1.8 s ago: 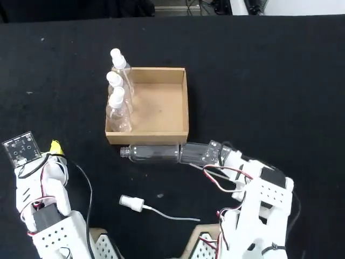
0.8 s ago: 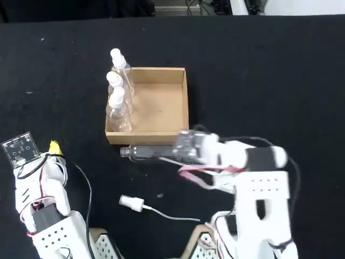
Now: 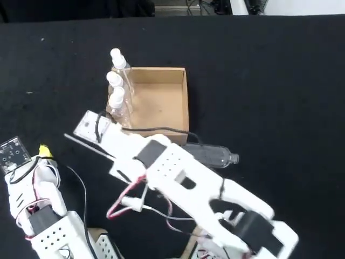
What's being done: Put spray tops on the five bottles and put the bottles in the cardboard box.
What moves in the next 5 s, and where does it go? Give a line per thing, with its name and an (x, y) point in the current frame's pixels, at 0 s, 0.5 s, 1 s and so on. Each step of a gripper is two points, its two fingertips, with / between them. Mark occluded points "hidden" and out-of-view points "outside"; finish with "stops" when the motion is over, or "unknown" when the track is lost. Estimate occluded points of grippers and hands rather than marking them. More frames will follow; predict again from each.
white spray top with tube: (105, 155) (84, 172) (86, 175) stops
clear plastic bottle: (209, 155) (209, 155) hidden hidden (220, 156) (248, 158) (275, 159) (267, 163) (260, 166) (261, 166) (250, 162)
right gripper: (116, 169)/(122, 157) (93, 184)/(99, 173) (151, 159)/(157, 141) (184, 164)/(189, 143) (214, 164)/(221, 147) (240, 159)/(254, 153) (266, 154)/(287, 159) (259, 156)/(279, 162) (252, 158)/(273, 164) (252, 159)/(272, 165) (252, 173)/(255, 152)

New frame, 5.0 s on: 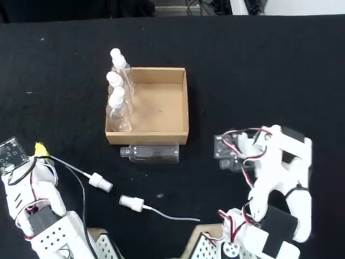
white spray top with tube: (86, 175) (86, 175) (86, 175) (86, 175) (86, 175) (86, 175) (86, 175) (86, 175) (82, 172) (78, 176) (79, 167)
clear plastic bottle: (250, 162) (259, 161) (278, 163) (280, 160) (280, 161) (282, 154) (285, 142) stops
left gripper: (34, 145)/(38, 142) (34, 145)/(38, 142) (34, 145)/(38, 142) (34, 145)/(38, 142) (34, 145)/(38, 142) (38, 146)/(46, 144) (49, 149)/(68, 152) (91, 165)/(98, 188) (99, 174)/(105, 199) (98, 177)/(104, 199) (83, 166)/(84, 184)
right gripper: (252, 173)/(255, 152) (257, 172)/(266, 153) (271, 170)/(287, 156) (272, 166)/(290, 154) (271, 165)/(289, 154) (272, 155)/(292, 148) (274, 141)/(296, 139) stops

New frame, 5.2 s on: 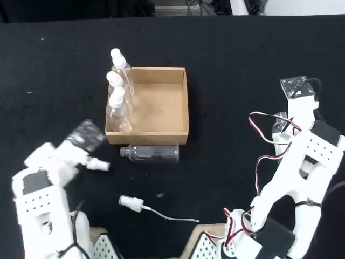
white spray top with tube: (80, 161) (80, 161) (80, 161) (80, 161) (80, 161) (74, 158) (31, 161) (14, 176) (17, 180) (16, 174) (11, 158)
clear plastic bottle: (284, 142) (284, 142) (283, 145) (283, 145) (283, 145) (283, 145) (283, 145) (283, 145) (283, 145) (271, 139) (242, 124)
left gripper: (73, 158)/(70, 174) (78, 159)/(87, 188) (92, 156)/(100, 184) (94, 155)/(100, 177) (95, 157)/(98, 169) (88, 155)/(92, 169) (43, 157)/(54, 171) (26, 172)/(35, 186) (32, 178)/(36, 193) (28, 172)/(33, 185) (15, 155)/(27, 162)
right gripper: (273, 141)/(295, 139) (273, 141)/(295, 139) (272, 144)/(294, 140) (272, 144)/(294, 140) (272, 144)/(294, 140) (272, 144)/(294, 140) (272, 144)/(294, 140) (272, 144)/(294, 140) (272, 144)/(294, 140) (260, 138)/(282, 134) (229, 124)/(254, 120)

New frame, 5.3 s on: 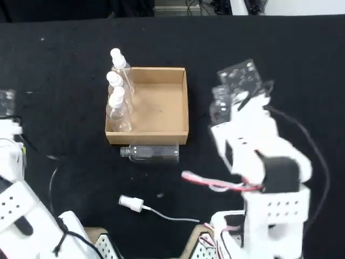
white spray top with tube: (8, 148) (15, 100) (70, 58) (146, 47) (177, 59) (185, 84) (184, 99) (215, 94) (261, 86) (289, 83) (300, 94)
clear plastic bottle: (224, 115) (194, 118) (183, 121) (183, 122) (183, 122) (183, 122) (182, 123) (211, 118) (256, 110) (281, 103) (290, 111)
left gripper: (8, 145)/(24, 148) (6, 98)/(31, 96) (55, 51)/(90, 53) (132, 36)/(165, 44) (166, 48)/(193, 59) (177, 74)/(200, 84) (161, 87)/(200, 106) (74, 104)/(119, 107) (61, 127)/(99, 122) (65, 136)/(100, 131) (65, 137)/(100, 131)
right gripper: (211, 116)/(237, 111) (177, 116)/(206, 107) (165, 116)/(196, 107) (165, 115)/(196, 108) (165, 116)/(196, 109) (165, 116)/(196, 110) (165, 117)/(196, 111) (196, 106)/(228, 104) (241, 94)/(275, 94) (267, 90)/(299, 94) (278, 99)/(306, 106)

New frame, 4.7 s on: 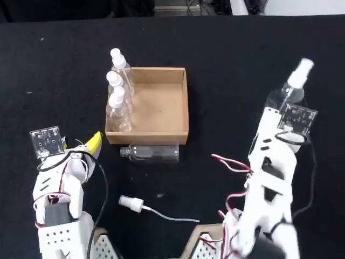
white spray top with tube: (294, 83) (304, 101) (303, 113) (302, 121) (304, 123) (307, 125) (305, 124) (291, 117) (263, 96) (222, 67) (194, 59)
clear plastic bottle: (285, 101) (294, 118) (293, 128) (293, 134) (295, 134) (298, 134) (297, 133) (286, 126) (260, 106) (219, 81) (190, 74)
left gripper: (65, 137)/(100, 131) (65, 137)/(100, 131) (66, 137)/(100, 131) (66, 137)/(100, 131) (66, 137)/(100, 131) (66, 137)/(100, 131) (66, 137)/(100, 131) (66, 137)/(100, 131) (66, 137)/(100, 131) (61, 137)/(95, 130) (57, 137)/(91, 128)
right gripper: (271, 91)/(302, 96) (282, 105)/(308, 112) (283, 113)/(310, 123) (285, 116)/(313, 128) (290, 115)/(320, 128) (295, 113)/(326, 128) (294, 112)/(324, 125) (279, 106)/(308, 115) (248, 86)/(279, 90) (204, 65)/(235, 64) (175, 60)/(205, 59)

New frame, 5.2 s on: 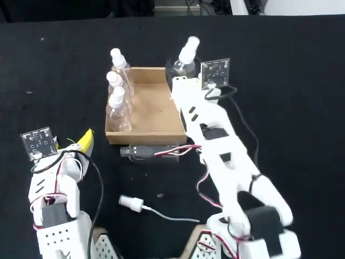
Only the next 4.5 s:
white spray top with tube: (187, 58) (179, 62) (178, 61) (178, 64) (176, 66) (177, 65) (179, 64) (181, 65) (185, 68) (176, 72)
clear plastic bottle: (183, 73) (176, 76) (176, 74) (176, 76) (175, 78) (176, 77) (177, 76) (178, 77) (180, 78) (176, 84)
right gripper: (169, 59)/(197, 58) (162, 61)/(189, 59) (162, 60)/(189, 59) (163, 63)/(188, 60) (163, 62)/(187, 61) (163, 62)/(189, 60) (165, 61)/(190, 58) (166, 64)/(192, 60) (167, 68)/(196, 62) (163, 73)/(187, 68)

